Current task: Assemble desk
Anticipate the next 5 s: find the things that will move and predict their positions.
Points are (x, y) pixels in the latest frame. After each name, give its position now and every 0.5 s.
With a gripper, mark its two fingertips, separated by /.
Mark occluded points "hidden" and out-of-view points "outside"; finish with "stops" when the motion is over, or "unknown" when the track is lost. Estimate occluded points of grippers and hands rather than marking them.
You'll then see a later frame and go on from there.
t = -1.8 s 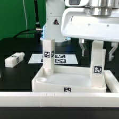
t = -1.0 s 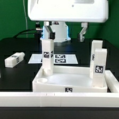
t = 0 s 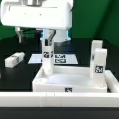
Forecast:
gripper: (25, 43)/(46, 45) (6, 46)/(26, 48) outside/(18, 54) outside/(11, 56) outside/(15, 55) outside/(15, 55) (1, 55)/(16, 56) (3, 56)/(17, 58) (3, 60)/(17, 62) (5, 60)/(14, 62) (6, 60)/(13, 61)

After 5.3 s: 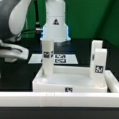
white desk leg: (15, 54) (13, 47) (9, 46) (12, 48) (15, 49) (19, 49) (23, 50) (24, 50) (33, 50) (38, 53) (40, 56)
gripper: (7, 54)/(13, 54) (4, 47)/(11, 47) (1, 44)/(9, 45) outside/(7, 46) (9, 39)/(18, 39) (7, 39)/(17, 40) (18, 35)/(28, 35) (20, 34)/(31, 35) (27, 34)/(38, 35) (34, 37)/(45, 38) (34, 40)/(45, 41)

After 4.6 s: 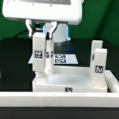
white desk leg: (39, 54) (40, 56) (41, 58) (42, 60) (43, 62) (41, 63) stops
gripper: (35, 38)/(46, 39) (35, 41)/(46, 42) (38, 42)/(48, 43) (39, 45)/(50, 46) (39, 47)/(49, 48) (38, 47)/(49, 49) (31, 46)/(55, 49) (27, 40)/(51, 43) (27, 41)/(51, 43) (33, 43)/(57, 43) (28, 48)/(52, 49)

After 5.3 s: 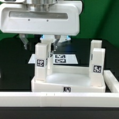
white desk leg: (41, 63) (42, 63) (42, 63) (43, 63) (44, 64) stops
white square desk top: (69, 80) (69, 80) (70, 80) (70, 80) stops
gripper: (29, 49)/(52, 50) (35, 49)/(46, 50) (36, 49)/(46, 50) (39, 48)/(44, 51) (40, 48)/(43, 52) (36, 48)/(47, 54) (33, 49)/(52, 53) (34, 51)/(57, 52) (33, 52)/(58, 52) (38, 52)/(49, 52) (38, 52)/(49, 52)

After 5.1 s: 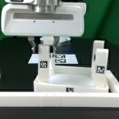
white desk leg: (44, 64) (44, 64) (46, 65) (48, 66) stops
white square desk top: (71, 80) (72, 80) (73, 80) (74, 80) stops
gripper: (38, 52)/(49, 52) (37, 51)/(47, 52) (40, 50)/(46, 53) (43, 52)/(46, 54) (43, 51)/(56, 56) (41, 53)/(62, 57) (38, 54)/(62, 56) (36, 55)/(60, 55) (42, 55)/(53, 55) (43, 54)/(53, 55) (44, 54)/(51, 56)

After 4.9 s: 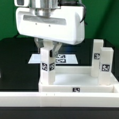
gripper: (44, 54)/(52, 56) (45, 54)/(49, 56) (43, 53)/(51, 58) (38, 53)/(56, 57) (34, 54)/(56, 56) (33, 56)/(57, 57) (42, 56)/(55, 57) (43, 56)/(54, 57) (44, 56)/(53, 57) (47, 56)/(52, 58) (45, 55)/(54, 60)

